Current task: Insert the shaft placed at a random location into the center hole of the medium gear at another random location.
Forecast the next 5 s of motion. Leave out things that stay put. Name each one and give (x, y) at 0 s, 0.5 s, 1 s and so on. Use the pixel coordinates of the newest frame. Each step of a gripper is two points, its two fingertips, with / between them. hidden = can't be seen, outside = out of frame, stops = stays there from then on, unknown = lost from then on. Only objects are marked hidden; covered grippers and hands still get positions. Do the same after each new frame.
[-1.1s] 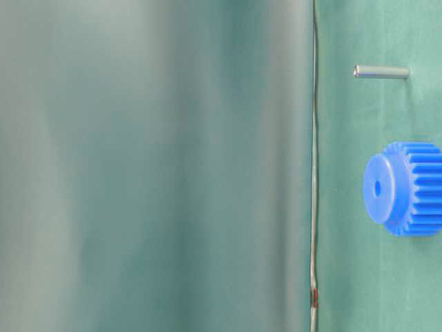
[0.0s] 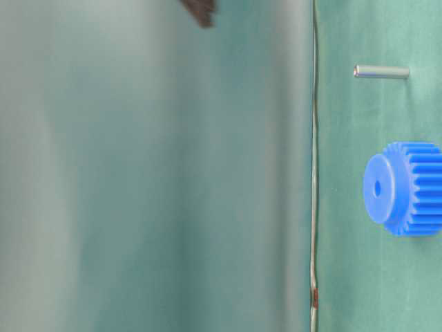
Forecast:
silver metal shaft: (381, 72) (381, 72) (381, 72) (360, 71) (333, 69) (306, 68) (317, 109) (327, 151) (341, 185) (367, 187) (393, 187)
black robot gripper: (207, 26)/(213, 12) (283, 52)/(275, 42) (359, 77)/(337, 72) (340, 75)/(323, 71) (312, 72)/(302, 68) (284, 68)/(281, 66) (293, 110)/(290, 107) (302, 152)/(300, 149) (316, 186)/(313, 183) (347, 189)/(344, 186) (373, 189)/(369, 185)

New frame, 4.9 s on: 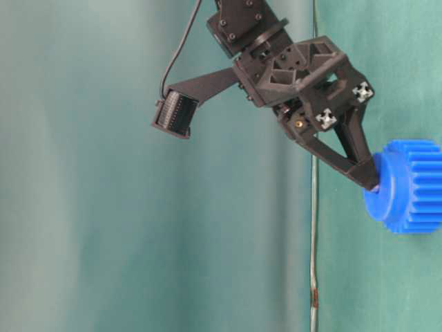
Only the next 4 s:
black robot gripper: (373, 189)/(369, 185) (373, 190)/(369, 186) (377, 194)/(360, 183) (337, 197)/(312, 181) (242, 193)/(219, 174) (174, 106)/(162, 93) (136, 20)/(131, 13) outside outside

